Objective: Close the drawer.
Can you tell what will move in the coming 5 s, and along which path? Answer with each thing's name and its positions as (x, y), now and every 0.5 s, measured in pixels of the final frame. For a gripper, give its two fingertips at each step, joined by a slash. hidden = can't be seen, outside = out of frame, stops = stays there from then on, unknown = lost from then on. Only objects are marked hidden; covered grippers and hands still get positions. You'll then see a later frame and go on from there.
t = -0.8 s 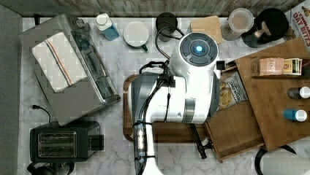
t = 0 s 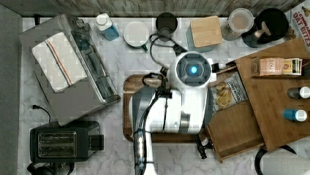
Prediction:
wooden drawer with black handle: (231, 112) (231, 112) (231, 112) (231, 112) (231, 112) (231, 112) (231, 112) (231, 112) (237, 109) (244, 106) (255, 102)
bag of potato chips: (224, 94) (224, 94) (224, 94) (224, 94) (224, 94) (224, 94) (224, 94) (224, 94) (230, 92) (237, 89) (248, 86)
robot gripper: (180, 81)/(191, 83) (161, 99)/(170, 103) (157, 112)/(166, 114) (173, 119)/(181, 120) (179, 120)/(186, 124) (170, 124)/(177, 126) (173, 123)/(181, 124) (184, 122)/(191, 124) (195, 119)/(202, 120) (205, 115)/(212, 116) (220, 109)/(227, 110)

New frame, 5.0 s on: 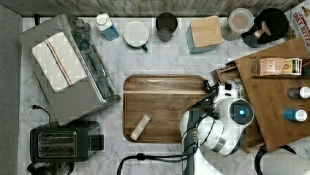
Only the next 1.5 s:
wooden drawer with black handle: (255, 102) (267, 97) (270, 96) (270, 96)
robot gripper: (220, 109)/(227, 110) (236, 97)/(244, 99) (237, 93)/(244, 95) (236, 92)/(244, 93)

